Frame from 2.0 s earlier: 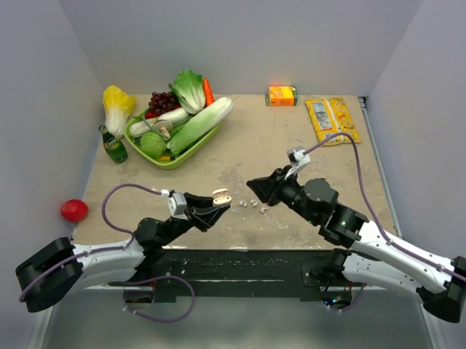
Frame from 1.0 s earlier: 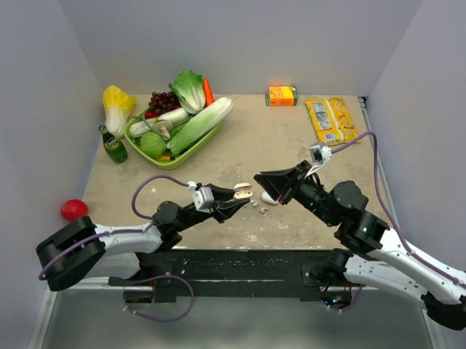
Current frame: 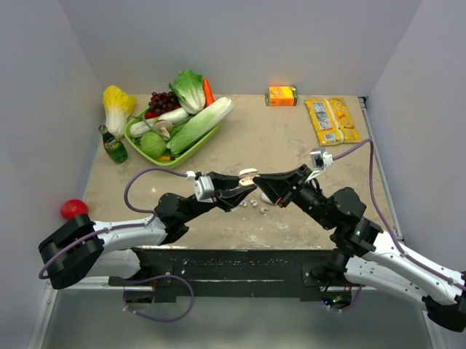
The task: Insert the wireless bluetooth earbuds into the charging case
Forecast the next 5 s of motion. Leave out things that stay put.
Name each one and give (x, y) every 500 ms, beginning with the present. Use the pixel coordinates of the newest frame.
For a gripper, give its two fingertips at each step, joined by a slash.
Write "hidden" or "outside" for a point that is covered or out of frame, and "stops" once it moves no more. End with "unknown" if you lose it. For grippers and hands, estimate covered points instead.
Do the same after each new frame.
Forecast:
robot's right gripper: (255, 177)/(257, 175) (258, 172)/(261, 170) (258, 172)/(260, 171) (257, 172)/(260, 171) (256, 174)/(260, 171) (256, 176)/(265, 172) (267, 169)/(273, 166) (266, 171)/(267, 171) (261, 174)/(262, 173) (258, 175)/(261, 172) (259, 173)/(266, 168)

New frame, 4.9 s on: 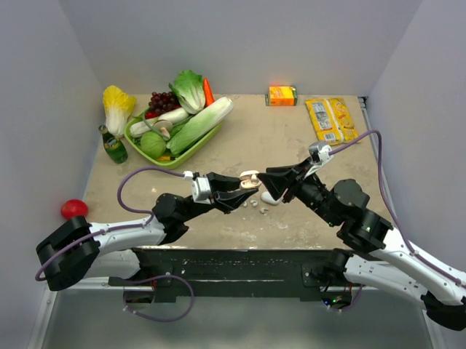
beige charging case: (250, 180) (249, 181) (249, 181) (249, 182) (247, 181) (247, 181) (241, 193) (237, 206) (238, 204) (240, 194) (238, 199)
beige earbud: (254, 178) (252, 180) (249, 181) (248, 182) (248, 182) (249, 184) (246, 195) (240, 208) (242, 206) (243, 197) (242, 201)
robot's left gripper: (255, 180)/(257, 188) (254, 181)/(257, 189) (254, 182)/(257, 190) (253, 183)/(256, 190) (253, 182)/(256, 189) (252, 181)/(256, 189) (241, 195)/(245, 202) (237, 207)/(241, 213) (237, 208)/(241, 213) (241, 196)/(245, 202) (240, 199)/(244, 205)
robot's right gripper: (258, 174)/(266, 169) (257, 174)/(265, 169) (253, 176)/(262, 170) (257, 175)/(267, 169) (247, 177)/(258, 170) (248, 177)/(260, 170) (256, 173)/(270, 167) (260, 186)/(274, 182) (261, 192)/(274, 188) (259, 193)/(272, 189) (246, 203)/(257, 197)

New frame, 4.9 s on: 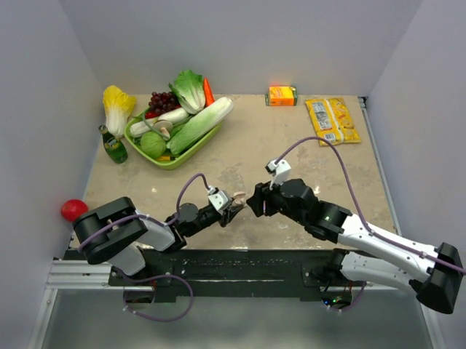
beige charging case: (238, 198) (238, 200) (238, 202) (238, 202) (238, 203) (238, 203) (238, 203) (240, 197) (245, 179) (248, 169) (254, 173)
beige earbud: (242, 201) hidden hidden hidden hidden hidden hidden hidden (256, 167) (260, 165) (265, 167)
robot's left gripper: (240, 199)/(244, 205) (240, 200)/(244, 205) (240, 200)/(244, 206) (240, 201)/(244, 207) (239, 202)/(243, 208) (239, 203)/(243, 208) (239, 203)/(243, 208) (239, 202)/(243, 208) (244, 184)/(249, 190) (251, 168)/(256, 174) (256, 176)/(260, 183)
robot's right gripper: (247, 201)/(259, 195) (241, 201)/(253, 195) (238, 202)/(249, 197) (237, 202)/(247, 197) (237, 202)/(245, 198) (238, 202)/(243, 199) (239, 199)/(242, 197) (246, 187)/(249, 186) (253, 168)/(256, 166) (261, 154)/(265, 152) (263, 161)/(266, 158)

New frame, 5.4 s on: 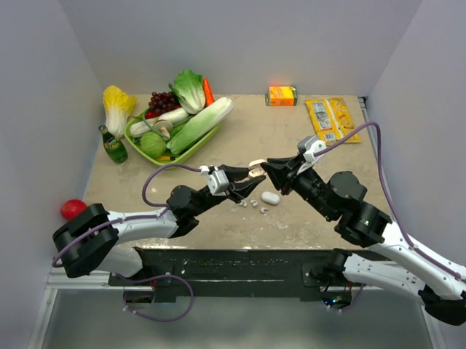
robot's left gripper: (261, 169)/(265, 176) (261, 160)/(266, 168) (262, 161)/(266, 168) (260, 159)/(264, 167) (260, 160)/(264, 167) (259, 161)/(263, 168) (257, 163)/(262, 170) (257, 163)/(261, 170) (256, 163)/(260, 170) stops
robot's right gripper: (263, 162)/(266, 159) (268, 152)/(271, 149) (266, 148)/(270, 146) (264, 149)/(267, 147) (261, 150)/(265, 148) (260, 152)/(263, 150) (261, 153)/(264, 151) (257, 155)/(260, 152) (251, 161)/(261, 154) (263, 154)/(279, 146) (266, 154)/(279, 149)

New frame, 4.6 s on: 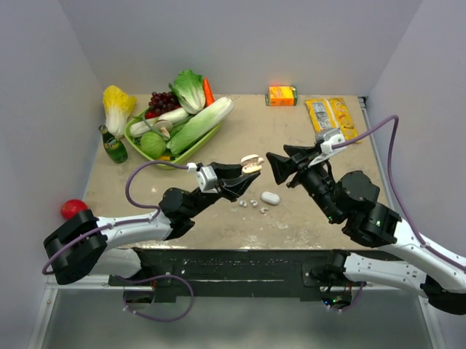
beige charging case: (251, 164) (249, 166) (248, 166) (247, 166) (246, 166) (245, 167) (244, 170) (243, 170) (242, 168) stops
beige earbud: (261, 160) (259, 161) (257, 162) (255, 162) (255, 162) (253, 166) hidden (251, 165) stops
robot's left gripper: (255, 164)/(259, 171) (253, 165)/(257, 172) (252, 166)/(256, 174) (251, 166)/(255, 173) (250, 166)/(254, 173) (249, 167)/(254, 174) (248, 170)/(252, 177) (247, 170)/(252, 177) (246, 168)/(251, 175) stops
robot's right gripper: (267, 152)/(282, 145) (264, 155)/(278, 150) (260, 157)/(273, 151) (261, 158)/(275, 152) (259, 159)/(274, 152) (256, 163)/(272, 154) (242, 167)/(258, 158) (238, 170)/(253, 161) stops

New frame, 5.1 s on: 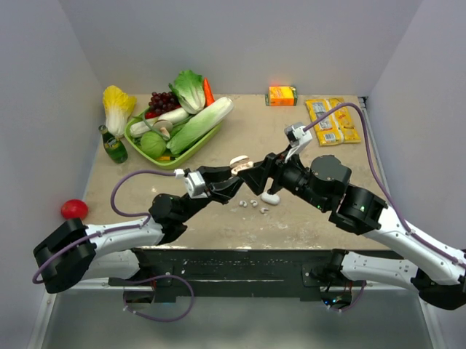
beige charging case: (240, 165) (241, 165) (241, 165) (241, 165) (241, 166) (241, 166) (241, 166) (241, 167) (240, 172) (218, 188) (223, 194)
beige earbud: (250, 164) (249, 165) (250, 165) (250, 165) (250, 165) (250, 165) (249, 166) (248, 166) hidden (225, 189) (229, 196)
robot's left gripper: (245, 165)/(250, 172) (245, 165)/(250, 172) (245, 165)/(249, 172) (245, 165)/(250, 172) (245, 165)/(250, 172) (245, 165)/(250, 172) (245, 166)/(250, 173) (246, 168)/(251, 175) (246, 172)/(250, 179) (221, 186)/(226, 193) (229, 195)/(232, 202)
robot's right gripper: (238, 173)/(252, 165) (233, 178)/(246, 170) (241, 176)/(254, 167) (238, 179)/(252, 171) (235, 179)/(250, 171) (236, 179)/(251, 170) (236, 180)/(251, 170) (232, 179)/(247, 170) (243, 173)/(258, 164) (257, 195)/(273, 191) (256, 206)/(272, 201)

